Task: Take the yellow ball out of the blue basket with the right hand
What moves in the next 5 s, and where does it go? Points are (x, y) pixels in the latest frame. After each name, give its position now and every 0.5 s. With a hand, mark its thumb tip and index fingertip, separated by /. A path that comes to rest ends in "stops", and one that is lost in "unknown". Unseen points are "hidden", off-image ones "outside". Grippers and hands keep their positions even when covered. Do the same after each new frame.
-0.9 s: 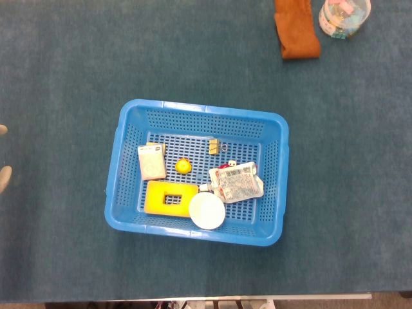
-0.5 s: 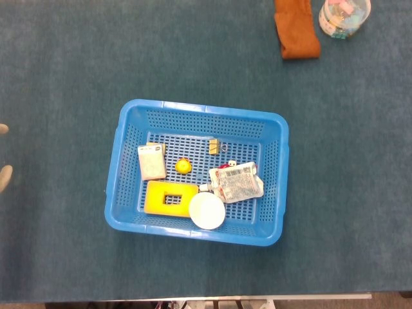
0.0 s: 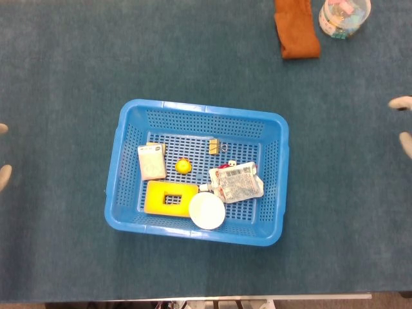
small yellow ball toy: (183, 166) (183, 166) (183, 166) (183, 166) (183, 166) (183, 166) (183, 166) (183, 166) (184, 167) (182, 167) (194, 157)
right robot hand: (403, 135)/(390, 104) (330, 150)/(309, 116) (276, 163)/(255, 132) (229, 172)/(208, 149) (201, 175)/(183, 158) (192, 175)/(177, 160) (191, 173)/(176, 161) (190, 173)/(177, 163) (189, 173)/(179, 163) (188, 172)/(177, 163) (201, 164)/(189, 152)

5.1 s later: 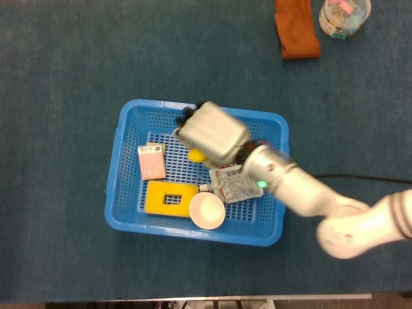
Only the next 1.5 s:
small yellow ball toy: (197, 154) (303, 124) (350, 127) (344, 136)
right robot hand: (204, 162)/(192, 149) (306, 135)/(299, 115) (353, 136)/(348, 119) (349, 144)/(329, 91)

